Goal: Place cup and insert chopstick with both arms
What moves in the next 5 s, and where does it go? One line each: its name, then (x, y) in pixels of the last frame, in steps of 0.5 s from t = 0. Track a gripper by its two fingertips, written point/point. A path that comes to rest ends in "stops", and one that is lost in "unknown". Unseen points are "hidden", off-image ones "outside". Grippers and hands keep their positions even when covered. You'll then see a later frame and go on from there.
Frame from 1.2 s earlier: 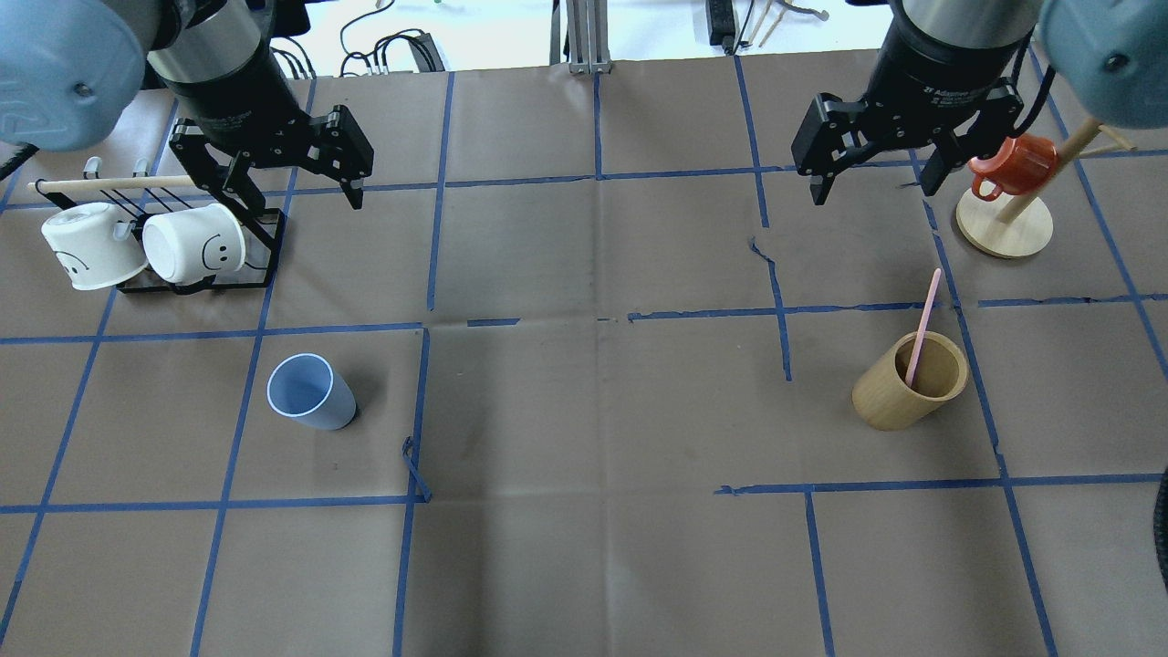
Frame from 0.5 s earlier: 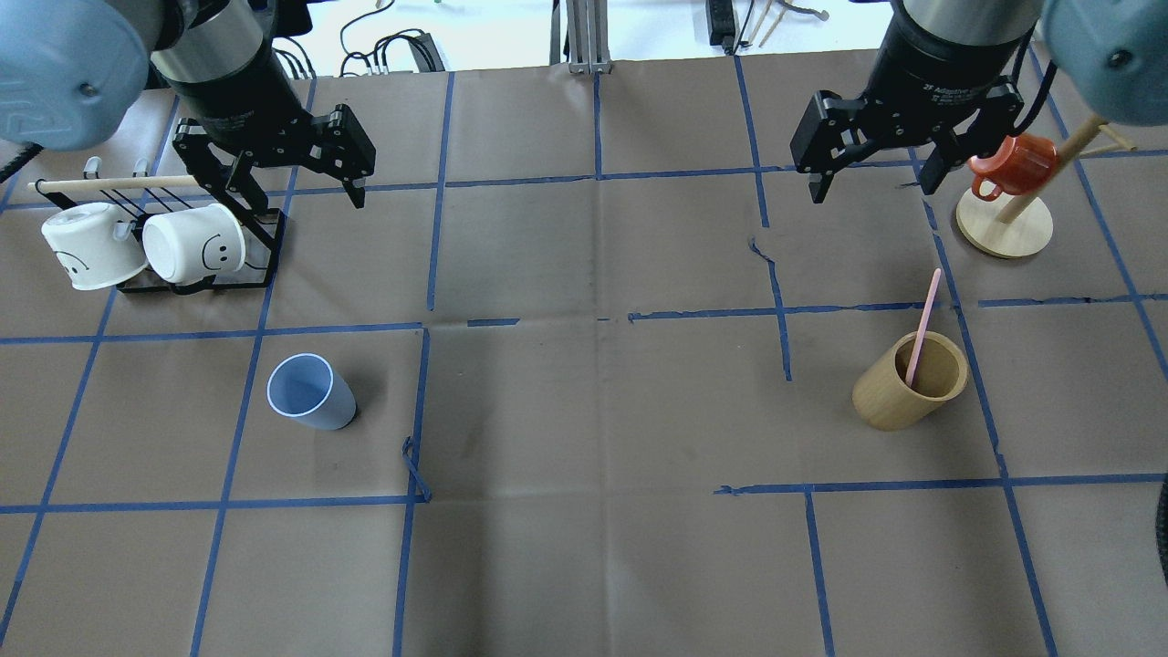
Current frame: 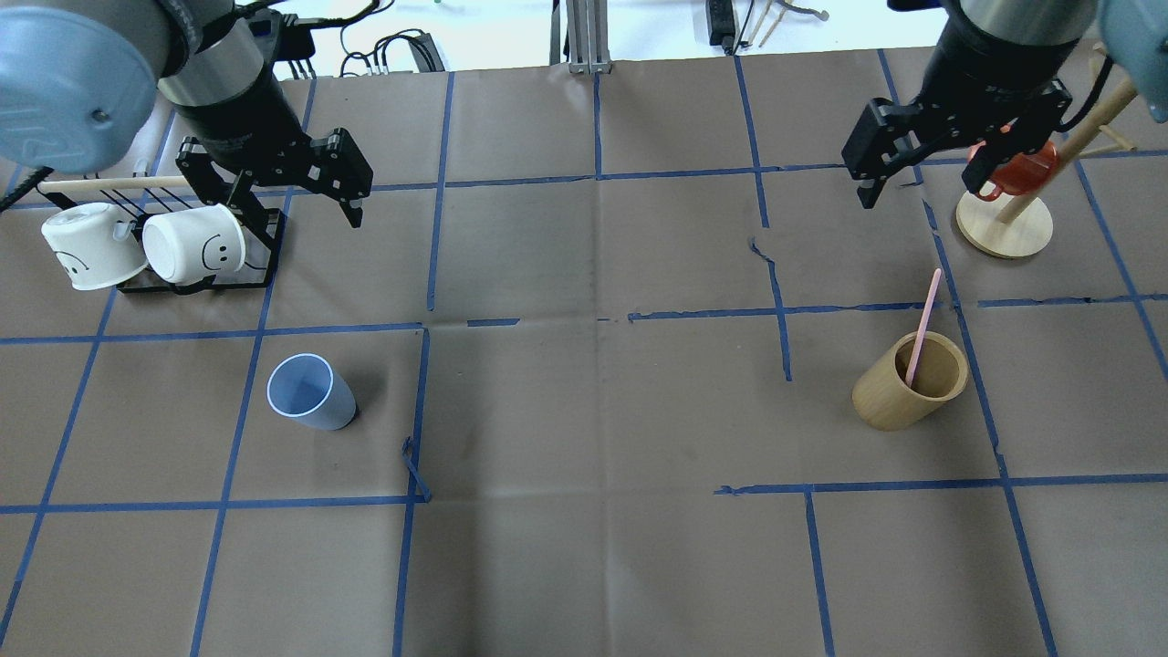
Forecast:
light blue cup: (310, 392) (310, 392) (310, 392) (310, 391) (310, 388) (310, 384) (374, 345) (449, 299) (511, 274) (555, 280) (582, 288)
pink chopstick: (920, 339) (920, 339) (920, 339) (920, 339) (920, 339) (920, 339) (936, 315) (955, 286) (961, 258) (929, 237) (872, 242)
robot's left gripper: (270, 226)/(356, 222) (295, 289)/(372, 288) (304, 358)/(375, 359) (300, 385)/(368, 386) (326, 392)/(351, 393) (338, 377)/(342, 377) (395, 315)/(399, 315) (479, 268)/(483, 268) (540, 259)/(544, 258) (589, 265)/(592, 263) (605, 276)/(608, 275)
robot's right gripper: (868, 201)/(966, 188) (951, 259)/(1042, 243) (918, 278)/(1001, 264) (888, 296)/(967, 285) (888, 300)/(964, 289) (911, 298)/(933, 295) (926, 281)/(931, 280) (964, 213)/(970, 213) (980, 159)/(987, 159) (939, 127)/(946, 127) (882, 140)/(889, 140)

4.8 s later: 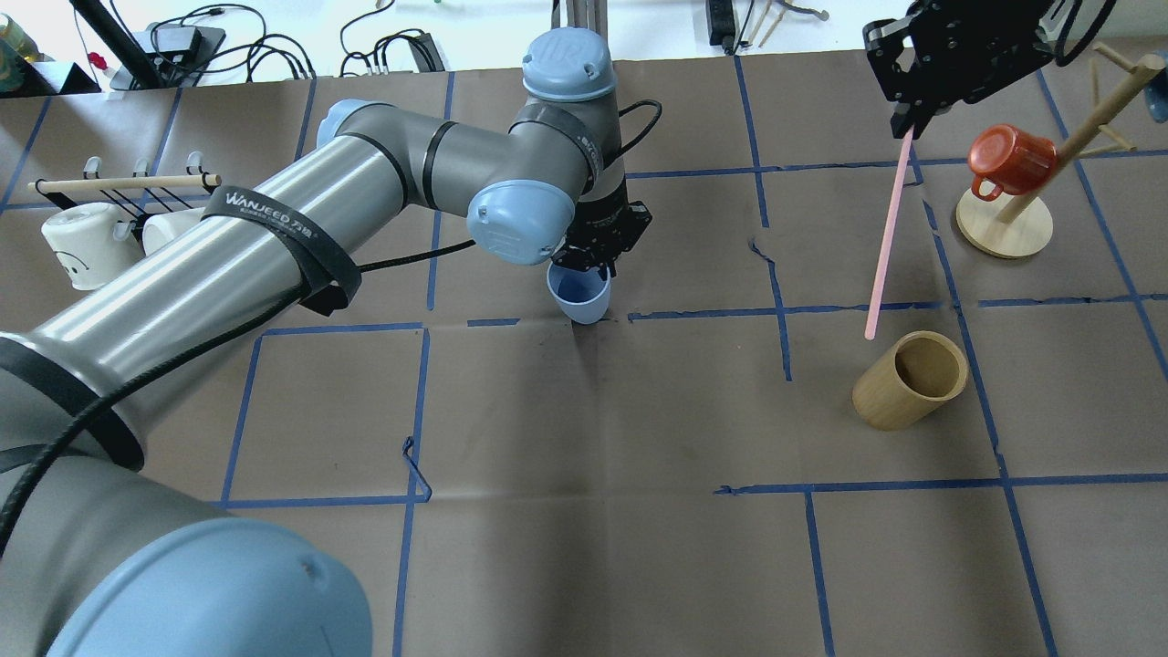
pink chopstick: (889, 232) (845, 260) (842, 254) (819, 237) (736, 222) (654, 206) (585, 194) (591, 214) (592, 236) stops
robot's left gripper: (603, 274)/(606, 272) (591, 274)/(621, 260) (531, 241)/(600, 212) (432, 229)/(515, 213) (354, 222)/(437, 212) (330, 219)/(414, 212) (320, 216)/(405, 210) stops
robot's right gripper: (901, 131)/(908, 132) (855, 160)/(861, 160) (850, 163)/(857, 163) (844, 137)/(851, 138) (765, 85)/(771, 85) (642, 86)/(648, 87) (597, 119)/(602, 120) (603, 151)/(607, 151) (598, 174)/(609, 175) (573, 145)/(642, 155) (704, 143)/(796, 145)

